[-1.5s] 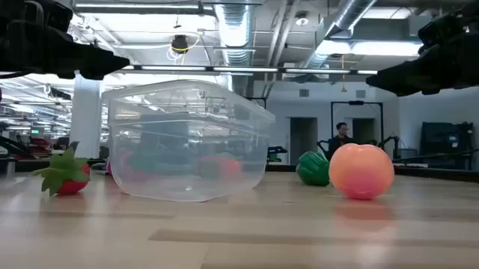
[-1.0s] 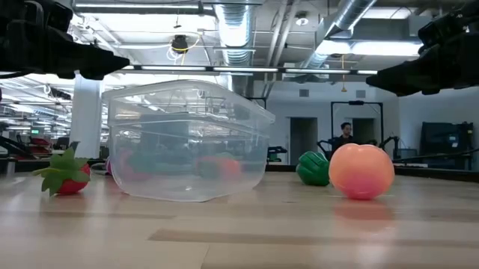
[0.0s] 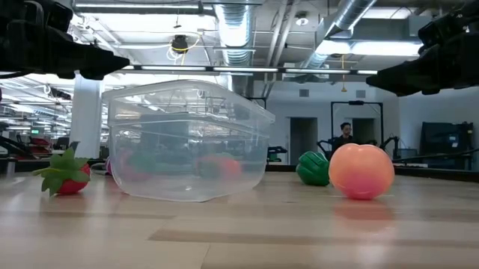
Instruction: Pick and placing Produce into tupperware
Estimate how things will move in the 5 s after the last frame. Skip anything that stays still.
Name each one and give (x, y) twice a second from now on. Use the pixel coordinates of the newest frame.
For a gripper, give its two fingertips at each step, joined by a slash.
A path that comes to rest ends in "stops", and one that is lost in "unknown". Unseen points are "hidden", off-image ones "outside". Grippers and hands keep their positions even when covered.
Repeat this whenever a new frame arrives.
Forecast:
robot's left gripper: (128, 64)/(113, 59) (128, 64)/(113, 59) (128, 64)/(113, 59) (128, 64)/(113, 59) (128, 64)/(113, 59) (128, 64)/(113, 59) (128, 64)/(113, 59) (128, 64)/(113, 59) (129, 64)/(114, 49) (131, 68)/(121, 58) (131, 68)/(128, 60)
robot's right gripper: (377, 76)/(366, 82) (377, 76)/(366, 82) (377, 76)/(366, 82) (377, 76)/(366, 82) (377, 76)/(366, 82) (377, 76)/(366, 82) (377, 76)/(366, 82) (377, 76)/(366, 82) (377, 71)/(365, 79) (375, 58)/(365, 76) (373, 69)/(364, 80)

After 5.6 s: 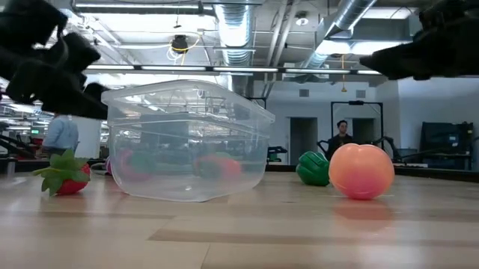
purple striped toy onion: (121, 164) (121, 164) (121, 164) (121, 164) (121, 164) (121, 164) (121, 164) (121, 164) (123, 164) (127, 158) (134, 114)
robot's left gripper: (129, 118)/(114, 116) (141, 102)/(127, 110) (137, 115)/(123, 115) (135, 138)/(119, 137) (137, 150)/(121, 151) (140, 154)/(124, 155) (138, 154)/(122, 155) (131, 167)/(114, 168) (128, 176)/(111, 178) (136, 169)/(121, 169) (141, 145)/(125, 141)
robot's right gripper: (371, 53)/(359, 59) (349, 87)/(343, 88) (350, 87)/(342, 91) (366, 76)/(351, 85) (366, 75)/(351, 84) (361, 77)/(348, 86) stops

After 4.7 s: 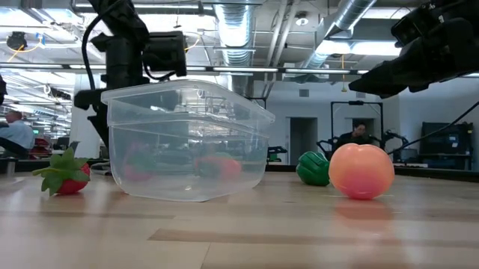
purple striped toy onion: (130, 152) (137, 88) (149, 39) (174, 45) (191, 82) (197, 119) (204, 156) (206, 163) stops
robot's left gripper: (135, 164)/(121, 164) (147, 116)/(133, 109) (163, 43)/(146, 25) (203, 63)/(186, 52) (218, 83)/(201, 74) (215, 82)/(202, 75) (185, 65)/(170, 55) (127, 59)/(115, 50) (89, 111)/(74, 110) (93, 110)/(81, 109) (95, 109)/(84, 109)
robot's right gripper: (361, 79)/(348, 87) (361, 78)/(348, 87) (360, 74)/(347, 83) (359, 69)/(347, 80) (362, 70)/(349, 82) (364, 69)/(349, 82) (356, 75)/(346, 81) (315, 67)/(309, 69) (312, 124)/(312, 122) (303, 139)/(307, 140) (306, 153)/(310, 151)

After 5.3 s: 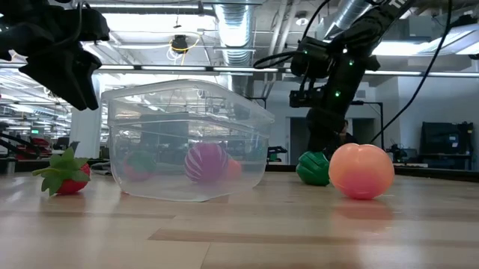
robot's right gripper: (307, 160)/(309, 157) (309, 162)/(311, 157) (313, 168)/(314, 163) (312, 168)/(313, 163) (313, 168)/(314, 163) (311, 167)/(313, 163) (313, 179)/(315, 174) (313, 177)/(315, 172) (311, 175)/(313, 172) (311, 176)/(312, 173) (308, 161)/(310, 159)

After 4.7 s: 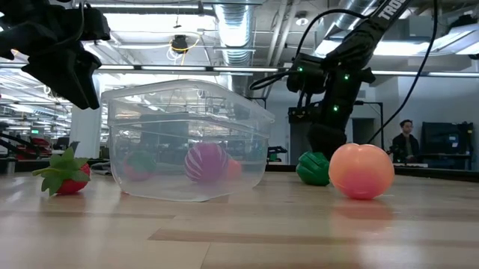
small round red toy fruit: hidden (309, 137) (302, 78) (274, 69) (247, 60) (223, 66) (202, 93) (178, 127) (153, 160) (146, 174) (148, 175)
robot's left gripper: (97, 108)/(87, 108) (97, 108)/(87, 108) (97, 108)/(87, 108) (100, 106)/(90, 105) (102, 105)/(92, 104) (102, 105)/(92, 104) (104, 104)/(94, 102) (106, 102)/(97, 100) (121, 93)/(112, 91) (121, 103)/(112, 103) (115, 119)/(106, 121)
robot's right gripper: (311, 176)/(312, 173) (305, 140)/(306, 140) (296, 76)/(296, 82) (280, 33)/(275, 44) (244, 45)/(240, 56) (205, 64)/(202, 75) (201, 87)/(199, 97) (203, 87)/(199, 102) (251, 77)/(243, 91) (314, 88)/(305, 93) (315, 97)/(315, 98)

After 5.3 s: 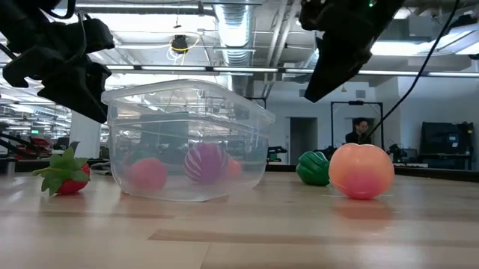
robot's right gripper: (306, 98)/(312, 101) (304, 109)/(310, 112) (302, 117)/(310, 123) (303, 138)/(306, 140) (304, 134)/(305, 137) (303, 132)/(304, 137) (311, 137)/(302, 136) (311, 145)/(303, 145) (319, 174)/(309, 170) (312, 172)/(304, 168) (320, 185)/(312, 179)

